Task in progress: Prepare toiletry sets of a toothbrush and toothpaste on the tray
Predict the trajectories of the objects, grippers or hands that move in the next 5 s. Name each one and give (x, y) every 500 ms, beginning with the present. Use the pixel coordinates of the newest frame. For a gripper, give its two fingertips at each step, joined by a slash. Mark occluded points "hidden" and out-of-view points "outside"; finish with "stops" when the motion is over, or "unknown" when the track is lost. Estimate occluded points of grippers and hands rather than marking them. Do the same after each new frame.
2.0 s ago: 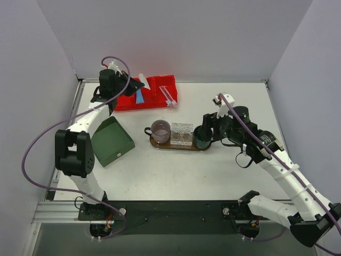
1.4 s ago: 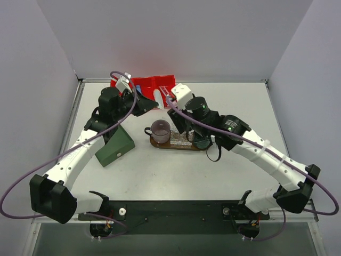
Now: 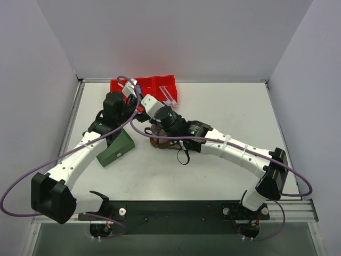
robot's left gripper: (163, 111)/(163, 111) (162, 112)/(162, 112) (152, 104)/(158, 102) (155, 101)/(160, 103) (160, 111)/(164, 120) (156, 112)/(162, 118) (153, 110)/(160, 116) stops
robot's right gripper: (164, 114)/(166, 112) (164, 115)/(164, 115) (179, 113)/(179, 113) (189, 109)/(189, 109) (195, 109)/(195, 109) (191, 111)/(191, 111) (188, 109)/(188, 109) (188, 108)/(188, 108) (187, 110)/(187, 110) stops

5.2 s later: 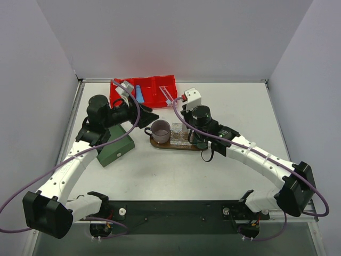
robot's left gripper: (151, 109)/(159, 115) (151, 109)/(159, 116) (151, 109)/(159, 116) (151, 109)/(159, 116) (151, 109)/(159, 116) (151, 109)/(159, 116) (150, 109)/(158, 115) (142, 106)/(151, 109) (142, 86)/(149, 87) (139, 96)/(143, 97) (138, 100)/(144, 101)
robot's right gripper: (186, 112)/(186, 112) (186, 114)/(186, 114) (185, 116)/(185, 116) (186, 117)/(186, 117) (186, 118)/(186, 118) (183, 119)/(188, 117) (179, 121)/(190, 115) (194, 115)/(206, 111) (205, 122)/(218, 117) (204, 127)/(216, 122) (201, 129)/(212, 124)

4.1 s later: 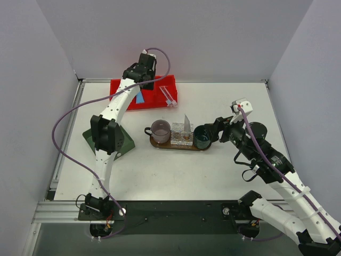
blue toothpaste tube: (140, 95) (140, 95) (140, 95) (139, 95) (138, 94) (137, 93) (136, 93) (136, 87) hidden (151, 108) (159, 120)
robot's left gripper: (142, 87)/(149, 87) (139, 97)/(143, 98) (138, 99)/(144, 101) (137, 98)/(145, 101) (138, 98)/(143, 101) (138, 98)/(140, 99) (136, 96)/(138, 97) (135, 89)/(137, 90) (133, 94)/(135, 94) (136, 106)/(137, 107) (150, 121)/(151, 121)
robot's right gripper: (206, 124)/(218, 120) (203, 127)/(215, 123) (199, 130)/(210, 125) (197, 131)/(208, 126) (197, 132)/(207, 126) (197, 132)/(207, 126) (197, 132)/(207, 126) (197, 132)/(207, 126) (197, 132)/(208, 126) (178, 124)/(187, 114) (168, 122)/(177, 110)

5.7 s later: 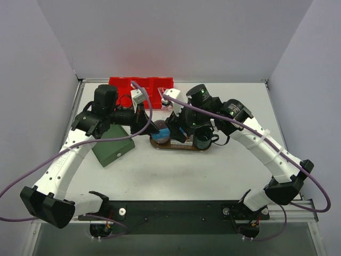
blue toothpaste tube: (168, 133) (172, 138) (174, 138) (175, 137) (174, 128) (172, 126) (172, 127) (172, 128) (173, 139) (168, 149) (167, 150)
robot's left gripper: (159, 130)/(159, 131) (160, 131)/(161, 132) (158, 124)/(160, 130) (143, 107)/(148, 116) (157, 116)/(163, 124) (165, 116)/(169, 121) (172, 116)/(173, 119) (173, 118)/(174, 119) (178, 131)/(179, 133) (174, 144)/(175, 147) (174, 144)/(175, 146)
robot's right gripper: (170, 136)/(175, 126) (170, 140)/(172, 137) (169, 143)/(170, 141) (174, 140)/(176, 138) (173, 129)/(174, 128) (170, 128)/(172, 127) (170, 129)/(171, 128) (170, 129)/(173, 127) (183, 118)/(192, 112) (171, 137)/(177, 132) (170, 138)/(173, 135)

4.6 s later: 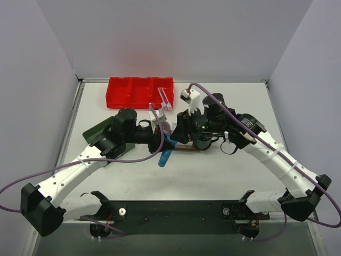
blue toothpaste tube: (167, 150) (167, 150) (167, 150) (166, 150) (173, 141) (182, 126) (180, 118) (178, 118) (178, 119) stops
robot's left gripper: (174, 144)/(175, 147) (174, 144)/(175, 146) (173, 144)/(174, 146) (172, 145)/(173, 148) (168, 136)/(173, 147) (131, 111)/(144, 117) (124, 114)/(139, 117) stops
robot's right gripper: (171, 137)/(176, 133) (169, 138)/(173, 136) (168, 140)/(170, 138) (168, 140)/(168, 140) (173, 134)/(173, 134) (185, 118)/(185, 118) (179, 111)/(179, 111) (178, 110)/(178, 110) (177, 113)/(177, 113) stops

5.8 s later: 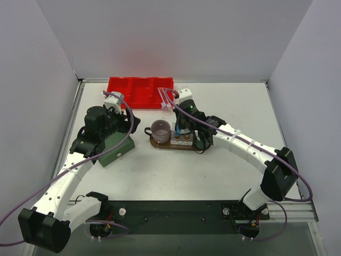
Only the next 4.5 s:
robot's left gripper: (126, 116)/(140, 120) (126, 117)/(140, 120) (126, 117)/(140, 120) (126, 117)/(140, 120) (126, 117)/(140, 120) (130, 117)/(141, 119) (150, 106)/(160, 106) (159, 98)/(167, 96) (159, 102)/(167, 101) (159, 103)/(166, 102)
robot's right gripper: (178, 118)/(178, 118) (178, 120)/(178, 120) (177, 120)/(178, 120) (175, 121)/(179, 120) (170, 121)/(179, 118) (174, 112)/(184, 109) (200, 110)/(211, 108) (206, 120)/(217, 118) stops

